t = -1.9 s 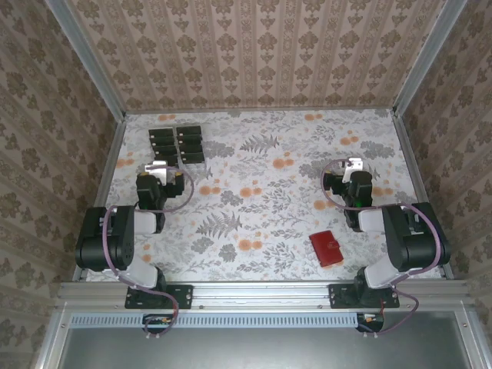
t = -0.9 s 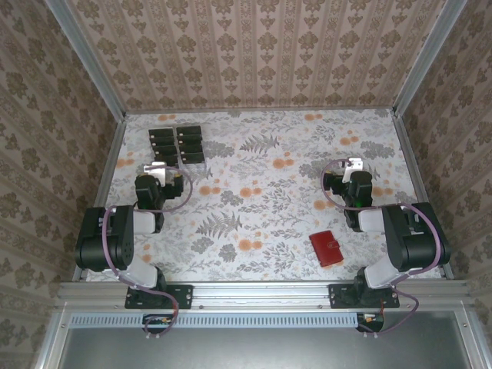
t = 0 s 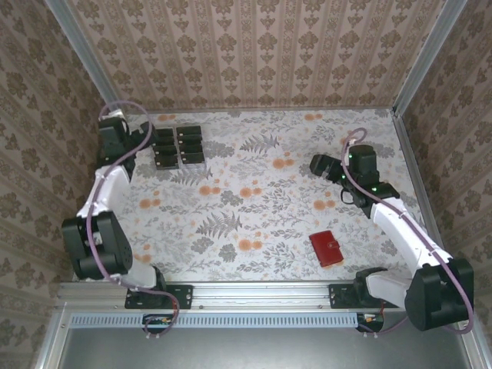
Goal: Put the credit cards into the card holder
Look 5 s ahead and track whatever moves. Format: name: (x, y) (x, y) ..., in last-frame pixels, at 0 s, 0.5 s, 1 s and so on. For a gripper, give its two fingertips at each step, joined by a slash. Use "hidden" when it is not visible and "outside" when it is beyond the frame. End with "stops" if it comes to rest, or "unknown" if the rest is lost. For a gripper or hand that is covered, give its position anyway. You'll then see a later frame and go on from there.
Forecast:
clear rack of black cards: (178, 148) (178, 148) (178, 148) (184, 149) (204, 153) (243, 161) (266, 165) (269, 166) (276, 164) (283, 162) (285, 161)
robot's left gripper: (123, 139)/(148, 128) (127, 146)/(144, 130) (140, 140)/(154, 124) (156, 137)/(170, 121) (177, 138)/(192, 124) (217, 142)/(232, 130) (233, 143)/(251, 133) (227, 147)/(246, 138) (243, 158)/(263, 151) (256, 155)/(276, 149) (235, 159)/(254, 150)
robot's right gripper: (315, 160)/(339, 168) (291, 179)/(316, 183) (290, 180)/(315, 183) (290, 181)/(314, 185) (294, 184)/(319, 189) (296, 185)/(320, 190) (291, 181)/(316, 186) (289, 186)/(313, 189) (299, 180)/(323, 184) (309, 174)/(333, 180) (311, 187)/(335, 194)

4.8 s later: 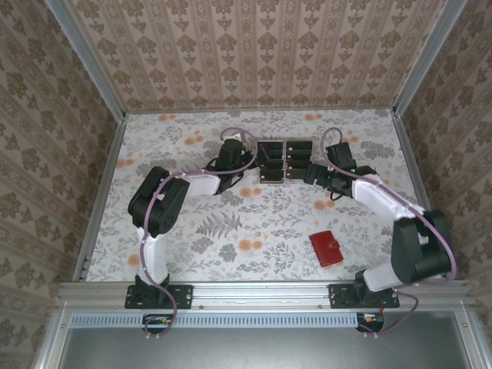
red card holder: (326, 248) (326, 248) (304, 241) (277, 232) (260, 227) (260, 227) (250, 225) (233, 222) stops
robot's left gripper: (248, 157)/(267, 149) (220, 157)/(238, 146) (215, 166)/(236, 156) (210, 169)/(233, 161) (194, 176)/(216, 166) (184, 183)/(208, 173) (177, 183)/(200, 171) (173, 182)/(195, 168) (167, 192)/(188, 175) (169, 195)/(190, 179) (170, 196)/(192, 180)
robot's right gripper: (310, 177)/(334, 184) (319, 221)/(343, 228) (313, 241)/(337, 248) (276, 229)/(299, 236) (248, 205)/(272, 207) (266, 227)/(290, 227) (249, 233)/(272, 234) (214, 232)/(236, 231) (231, 210)/(245, 206) (226, 212)/(240, 208) (231, 215)/(240, 212)

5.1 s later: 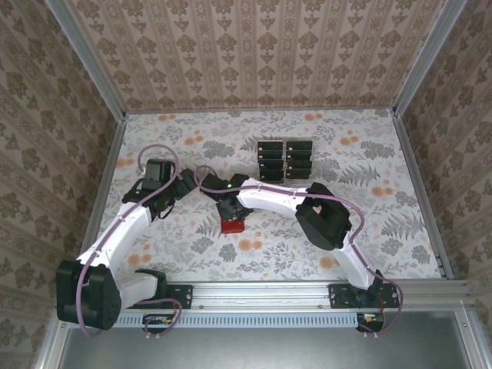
red card holder: (232, 218) (239, 218) (238, 212) (237, 206) (236, 199) (238, 200) (237, 200) (236, 201) (236, 201) (239, 207) (241, 211)
robot's left gripper: (170, 196)/(192, 180) (173, 195)/(194, 180) (197, 195)/(216, 183) (213, 191)/(228, 178) (222, 188)/(233, 178) (230, 184)/(230, 184) (228, 185)/(228, 185) (228, 184)/(228, 184) (228, 185)/(228, 185) (229, 185)/(229, 185) (214, 198)/(228, 192)
robot's right gripper: (233, 214)/(239, 212) (242, 212)/(242, 212) (245, 199)/(245, 199) (242, 191)/(242, 191) (239, 191)/(239, 191) (247, 193)/(247, 193) (259, 196)/(266, 197) (254, 200)/(267, 202) (254, 203)/(263, 205) (256, 204)/(256, 204) (255, 199)/(255, 199)

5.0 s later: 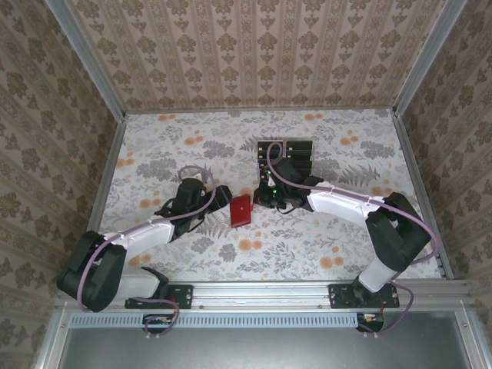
robot's left gripper: (214, 199)/(228, 192) (221, 198)/(236, 192) (227, 198)/(243, 193) (229, 198)/(244, 193) (219, 207)/(233, 202) (208, 216)/(223, 211) (206, 216)/(223, 211) (202, 208)/(226, 206) (195, 219)/(219, 218) stops
robot's right gripper: (255, 199)/(255, 199) (254, 198)/(254, 198) (252, 196)/(252, 196) (252, 195)/(252, 195) (263, 204)/(263, 204) (275, 216)/(275, 216) (278, 212)/(281, 213) (267, 201)/(281, 203) (249, 210)/(264, 211) (246, 211)/(259, 211) (243, 213)/(255, 213)

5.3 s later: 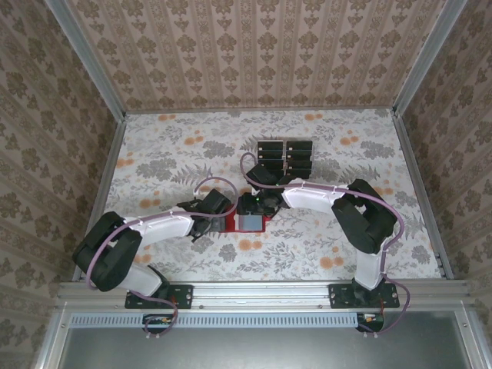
robot's left gripper: (194, 220)/(217, 220) (194, 221)/(217, 220) (194, 219)/(217, 218) (199, 222)/(220, 221) (202, 222)/(217, 221) (203, 211)/(218, 210) (204, 210)/(220, 209) (205, 211)/(221, 210) (201, 208)/(221, 207) (214, 218)/(233, 220) (218, 217)/(238, 219)
robot's right gripper: (240, 211)/(253, 211) (237, 212)/(249, 213) (230, 209)/(242, 212) (230, 208)/(242, 212) (239, 213)/(251, 215) (242, 213)/(255, 216) (243, 209)/(256, 211) (236, 210)/(249, 212) stops

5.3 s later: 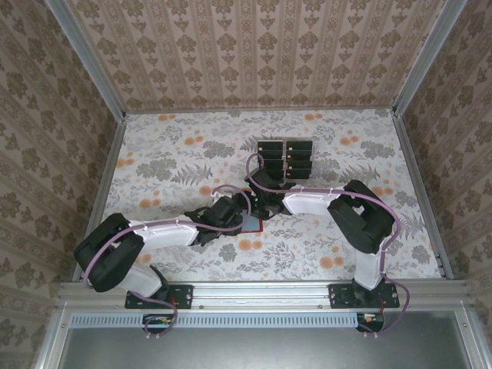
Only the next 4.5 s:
robot's left gripper: (217, 218)/(236, 220) (216, 218)/(234, 220) (216, 217)/(234, 218) (204, 214)/(224, 213) (188, 219)/(209, 216) (186, 219)/(211, 213) (188, 204)/(214, 198) stops
robot's right gripper: (234, 207)/(249, 212) (242, 203)/(256, 209) (239, 206)/(253, 211) (224, 203)/(237, 208) (207, 210)/(221, 214) (215, 177)/(229, 177) (259, 173)/(269, 164) (268, 175)/(275, 167) (270, 175)/(274, 169) (271, 173)/(273, 171)

